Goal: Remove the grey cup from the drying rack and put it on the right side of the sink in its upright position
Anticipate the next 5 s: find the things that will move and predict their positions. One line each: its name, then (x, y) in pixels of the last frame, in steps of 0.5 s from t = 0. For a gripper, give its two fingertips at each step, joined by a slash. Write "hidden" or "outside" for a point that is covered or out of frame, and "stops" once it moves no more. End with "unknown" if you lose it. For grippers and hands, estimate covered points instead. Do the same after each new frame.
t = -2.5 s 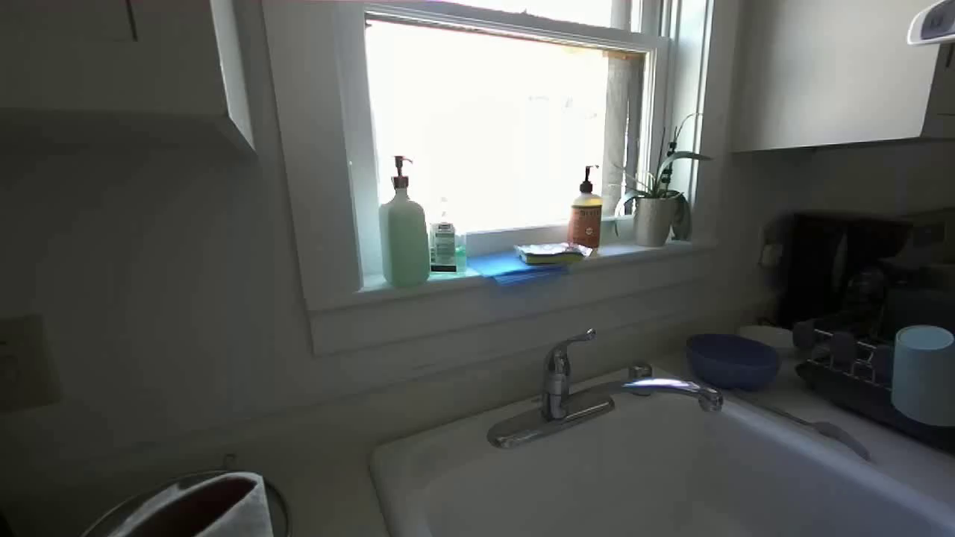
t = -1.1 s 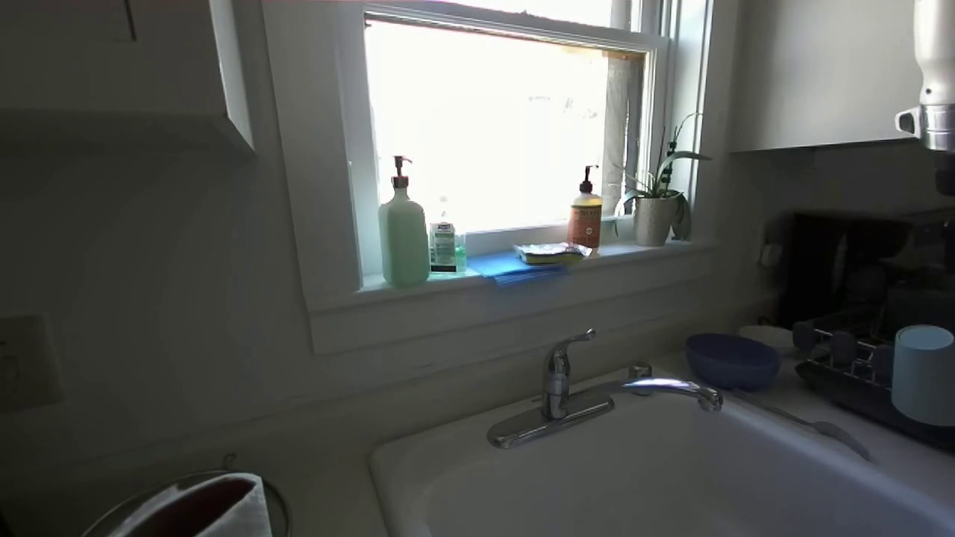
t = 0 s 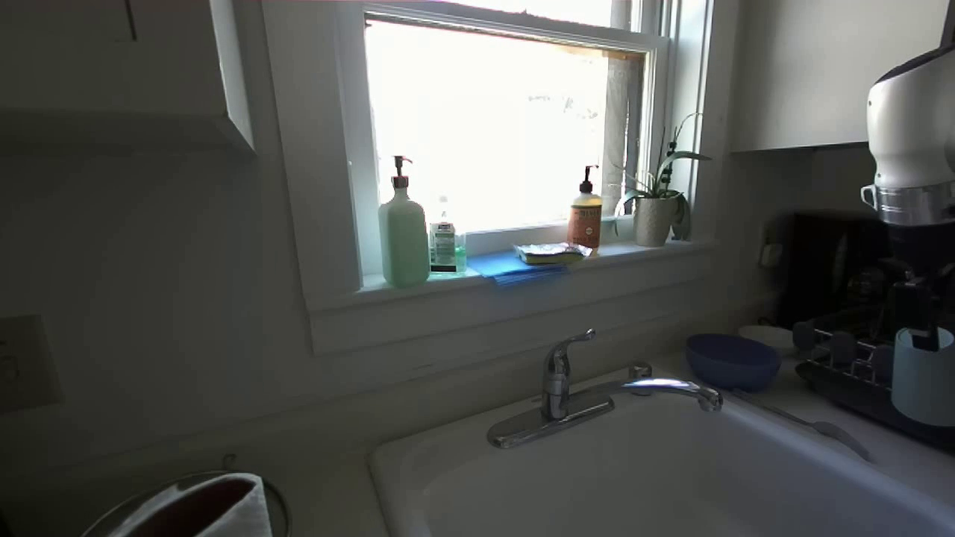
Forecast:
grey cup: (925, 374) (925, 374) (925, 374) (925, 370) (924, 346) (913, 339) (895, 341) (880, 346) (877, 360) (874, 375) (874, 394)
gripper: outside/(929, 347) (953, 327)/(921, 359) (940, 334)/(916, 359) (929, 333)/(910, 355) (934, 318)/(917, 340) (926, 266)/(910, 289) (909, 269)/(897, 293) (877, 303)/(876, 333) (874, 311)/(873, 343) (866, 329)/(870, 362) (866, 355)/(873, 391)

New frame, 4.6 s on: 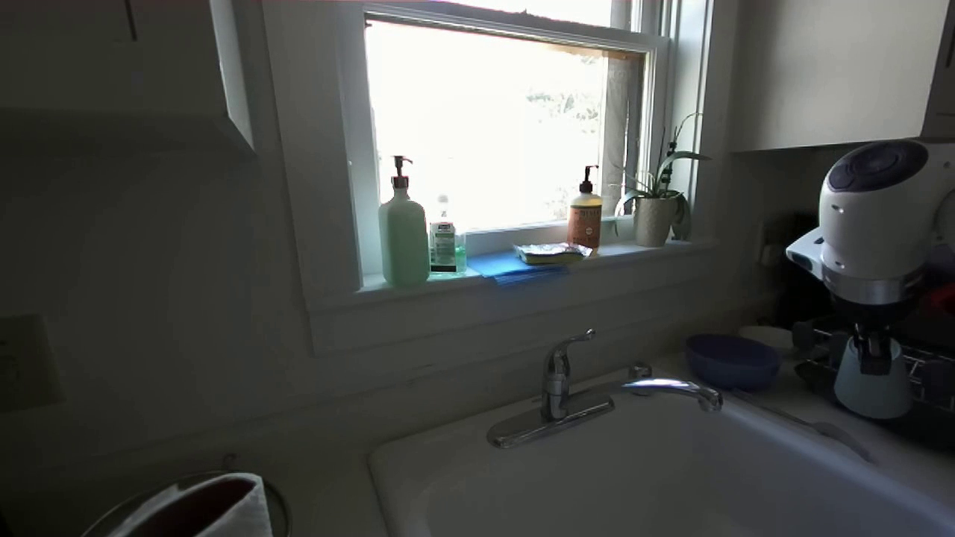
grey cup: (873, 377) (873, 394) (856, 396) (807, 395) (770, 393) (779, 394) stops
gripper: (866, 335)/(870, 369) (865, 357)/(873, 393) (856, 358)/(867, 404) (859, 359)/(874, 413) (860, 355)/(874, 409) (851, 338)/(859, 384) (843, 333)/(848, 376) (791, 348)/(805, 381) (774, 337)/(795, 361) (773, 348)/(803, 365) (766, 355)/(802, 365)

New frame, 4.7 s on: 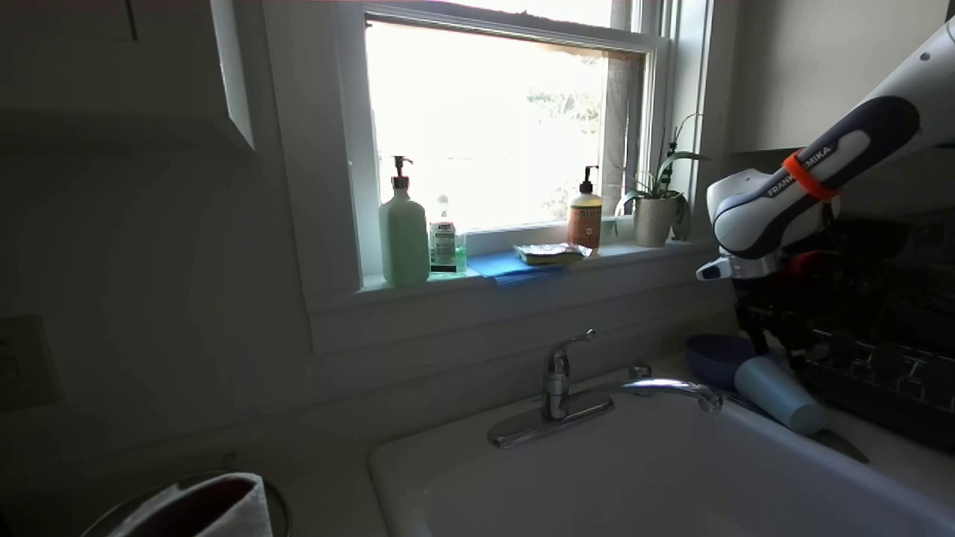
grey cup: (779, 394) (779, 394) (779, 394) (779, 394) (779, 389) (784, 386) (789, 382) (817, 393) (841, 403) stops
gripper: (766, 354)/(799, 368) (770, 359)/(804, 365) (765, 363)/(800, 367) (768, 367)/(790, 369) (777, 361)/(789, 361) (787, 354)/(795, 354) (808, 351)/(811, 351) (842, 356)/(845, 356) (868, 373)/(870, 374) (864, 381)/(867, 382) (854, 387)/(879, 402)

